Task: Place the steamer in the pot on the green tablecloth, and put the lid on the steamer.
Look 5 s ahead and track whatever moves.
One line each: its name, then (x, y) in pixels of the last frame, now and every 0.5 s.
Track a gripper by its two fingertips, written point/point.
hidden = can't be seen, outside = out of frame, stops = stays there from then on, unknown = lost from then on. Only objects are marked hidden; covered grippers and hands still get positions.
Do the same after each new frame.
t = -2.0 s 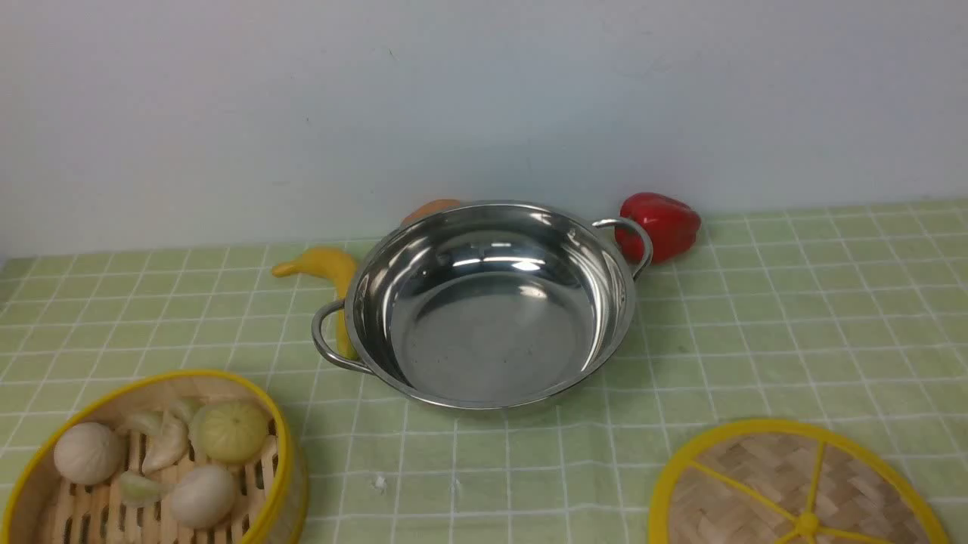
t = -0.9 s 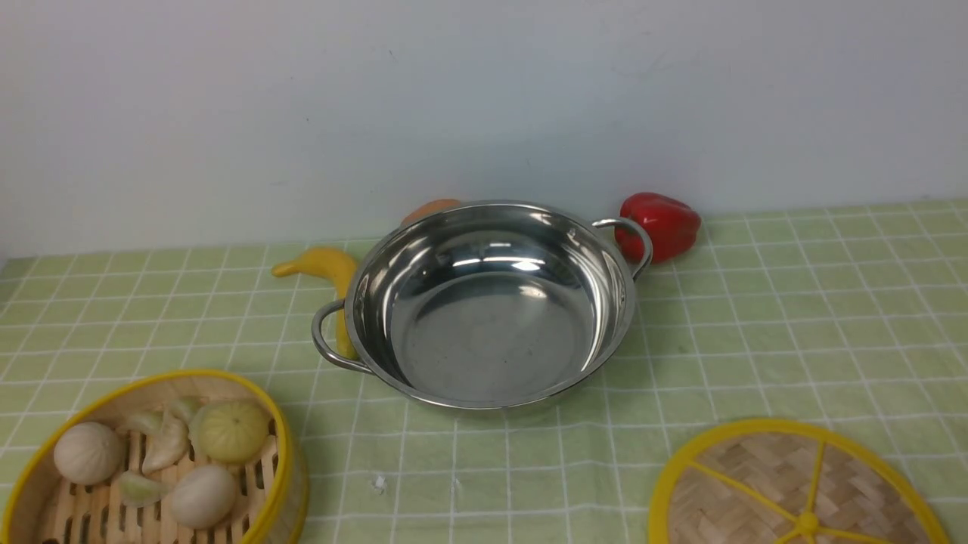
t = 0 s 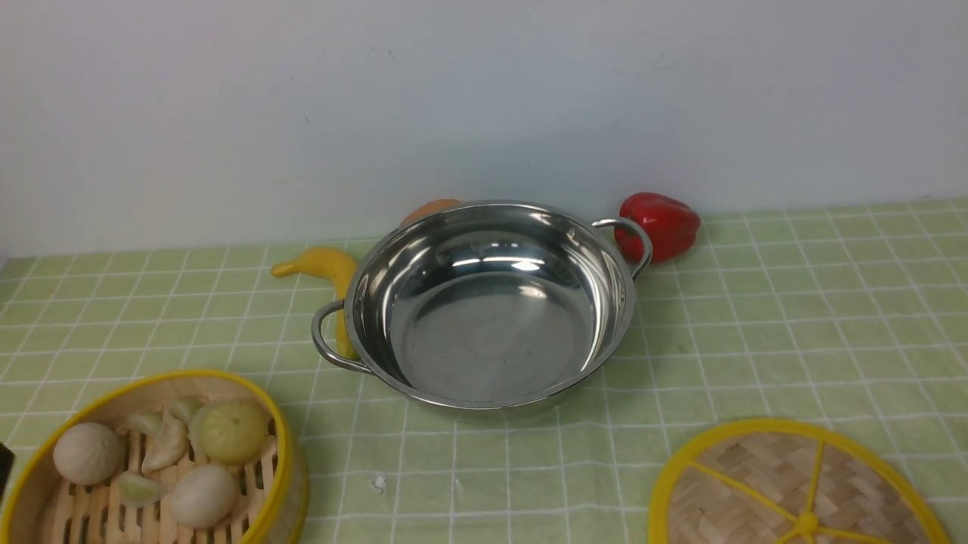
bamboo steamer with food: (154, 484) (154, 484) (154, 484) (154, 484) (154, 484) (150, 484) (130, 456) (220, 270) (436, 227) (481, 286) (487, 303)
robot's left gripper: outside outside outside outside outside outside (207, 516)/(212, 519) (291, 314)/(294, 319) (485, 308)/(486, 314) (510, 358)/(511, 363) (513, 365)/(515, 374)

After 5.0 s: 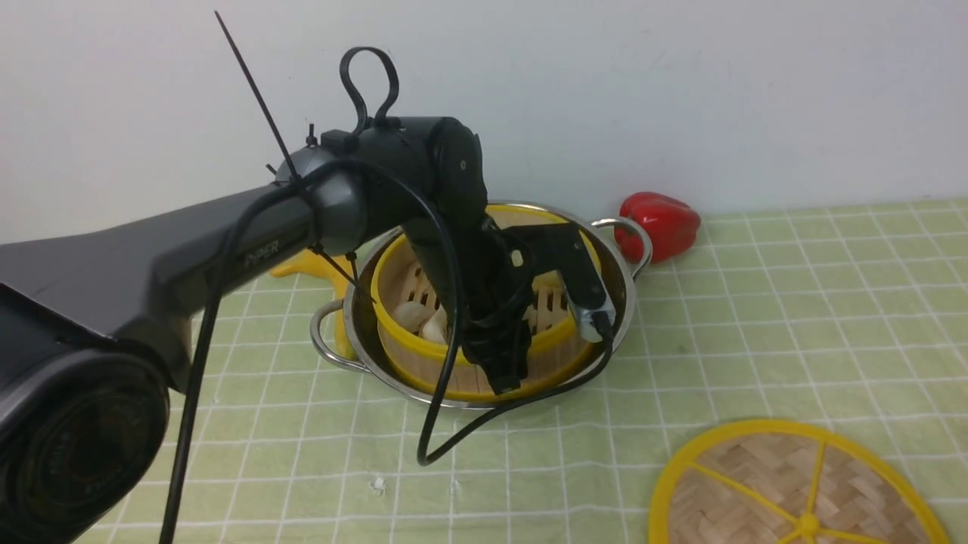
robot's left gripper: (513, 363)/(516, 375) (508, 326)/(524, 381) (449, 89)/(456, 96) outside (328, 13)/(332, 15) (62, 302)/(71, 304) outside outside stops

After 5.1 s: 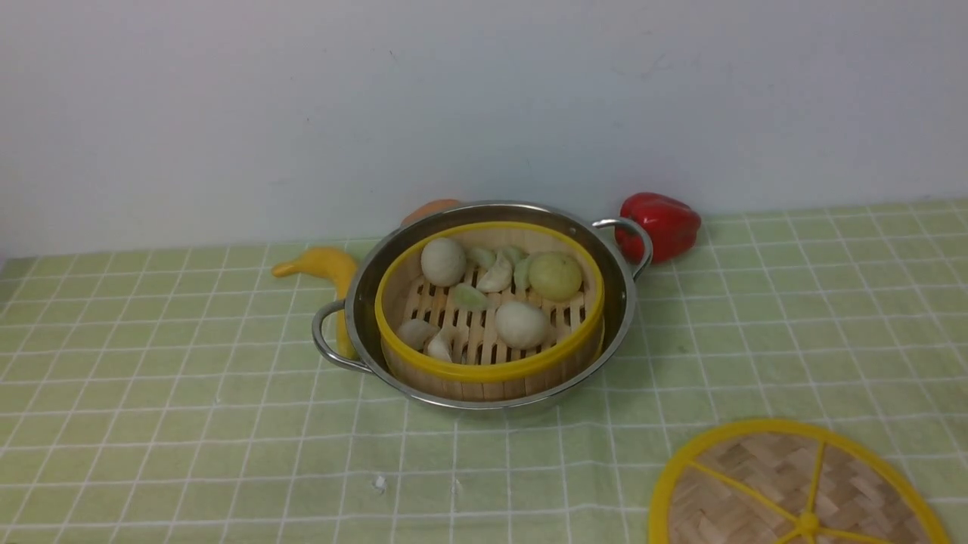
yellow-rimmed woven lid: (802, 532) (802, 532) (802, 532) (802, 532) (802, 532) (805, 459) (757, 354) (543, 232) (495, 257) stops
robot's right gripper: outside outside (840, 451)/(869, 438) (807, 519)/(841, 494) (794, 532)/(825, 509) (816, 516)/(835, 507) (771, 306)/(788, 295) (555, 215)/(567, 203) (504, 231)/(515, 218) (491, 248)/(502, 236) (490, 233)/(500, 221)

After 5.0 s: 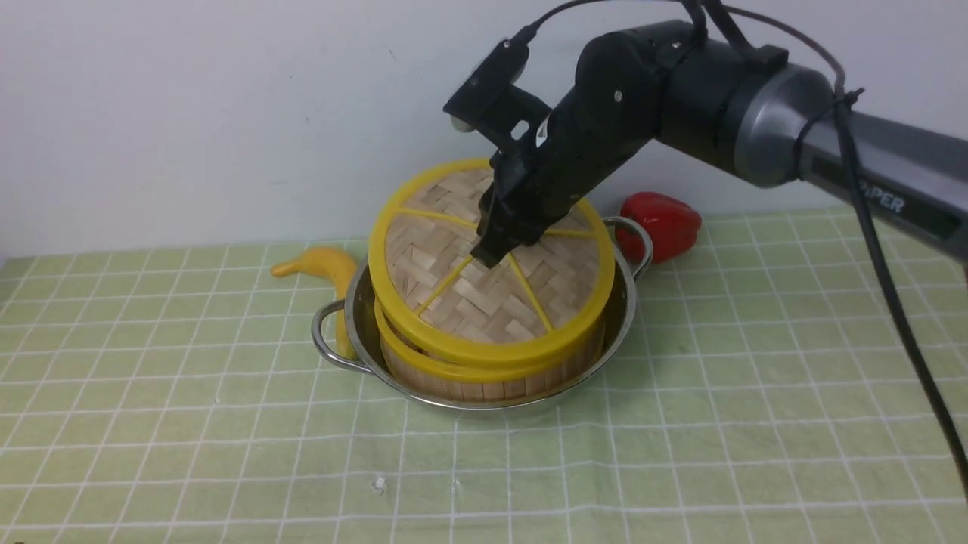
yellow-rimmed woven lid: (492, 264) (488, 261) (485, 270) (486, 278) (487, 285) stops
robot's right gripper: (490, 234)/(500, 222) (485, 226)/(496, 214) (482, 254)/(492, 242) (480, 250)/(490, 238) (476, 243)/(486, 231) (476, 259)/(486, 247) (469, 181)/(506, 140) (540, 23)/(540, 23) (559, 91)/(561, 90) (897, 267)/(902, 264) outside

